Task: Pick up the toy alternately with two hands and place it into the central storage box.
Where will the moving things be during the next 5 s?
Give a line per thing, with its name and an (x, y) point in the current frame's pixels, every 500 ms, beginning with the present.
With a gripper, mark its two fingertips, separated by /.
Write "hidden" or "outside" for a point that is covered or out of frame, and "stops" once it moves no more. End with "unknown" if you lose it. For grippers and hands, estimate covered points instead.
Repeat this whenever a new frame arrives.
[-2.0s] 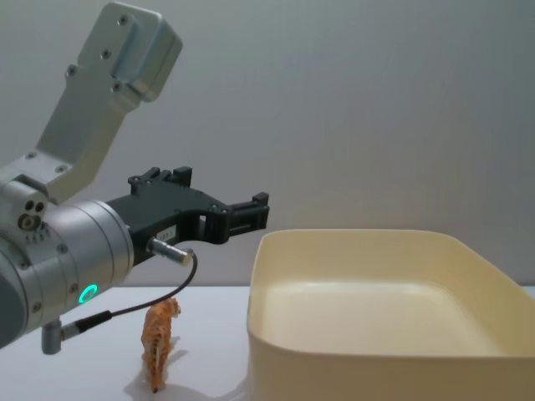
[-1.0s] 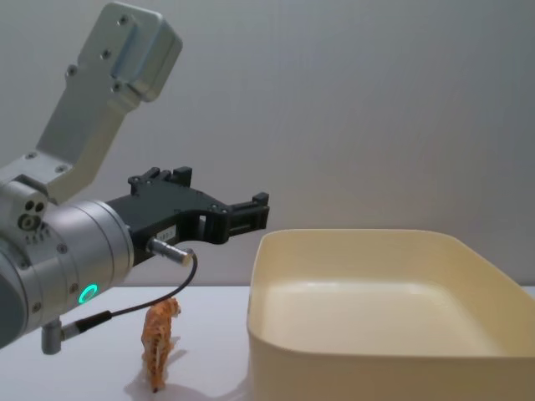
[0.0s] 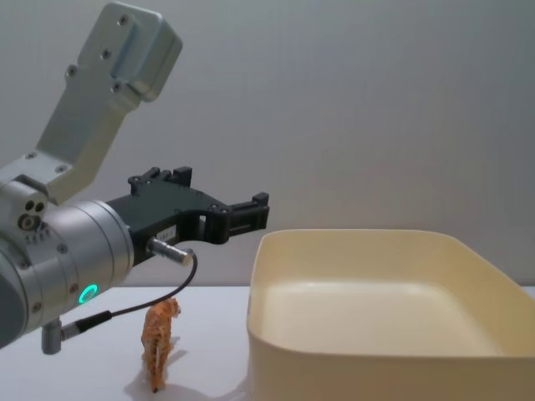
black panther toy: hidden (501, 201) (457, 333) stops
right gripper: outside (481, 195)/(505, 187) (414, 190)/(470, 183) (444, 189)/(518, 181) outside outside outside outside outside outside outside

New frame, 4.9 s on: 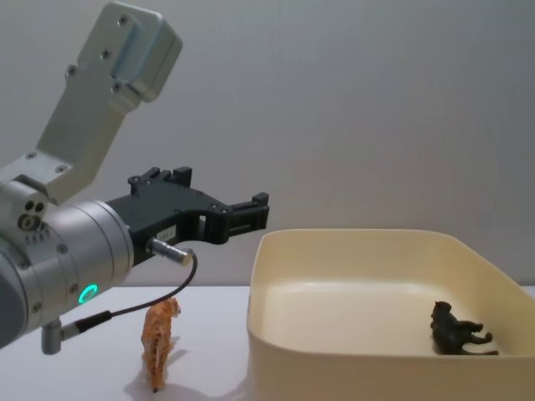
tan lioness toy: hidden hidden hidden (368, 291) (323, 295) (316, 301) stops
left gripper: (185, 179)/(262, 210) (185, 179)/(262, 210) (185, 179)/(262, 210) (185, 179)/(262, 210) (185, 179)/(262, 210) (185, 179)/(262, 210) (174, 186)/(252, 216) (152, 211)/(230, 237) (143, 262)/(218, 277) (128, 307)/(200, 317) (127, 322)/(190, 332)
right gripper: outside outside outside (374, 185)/(402, 181) (368, 181)/(402, 176) (403, 176)/(444, 171) (436, 170)/(479, 165) (447, 168)/(491, 164) stops

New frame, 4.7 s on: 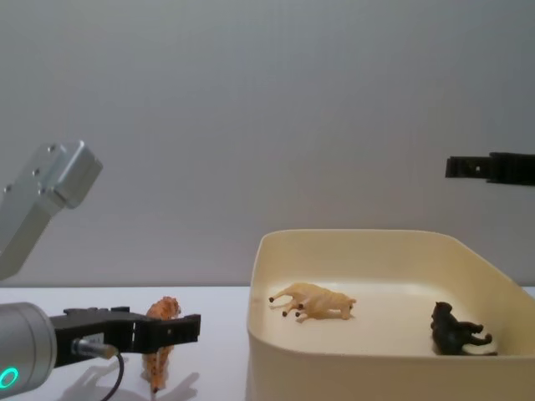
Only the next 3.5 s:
orange tiger toy: (159, 339) (159, 338) (163, 328) (169, 308) (186, 248) (217, 198) (265, 187) (324, 303)
left gripper: (124, 317)/(194, 327) (129, 326)/(187, 335) (150, 323)/(184, 330) (170, 309)/(183, 314) (187, 250)/(199, 255) (217, 200)/(229, 206) (267, 189)/(278, 195) (279, 181)/(312, 197)

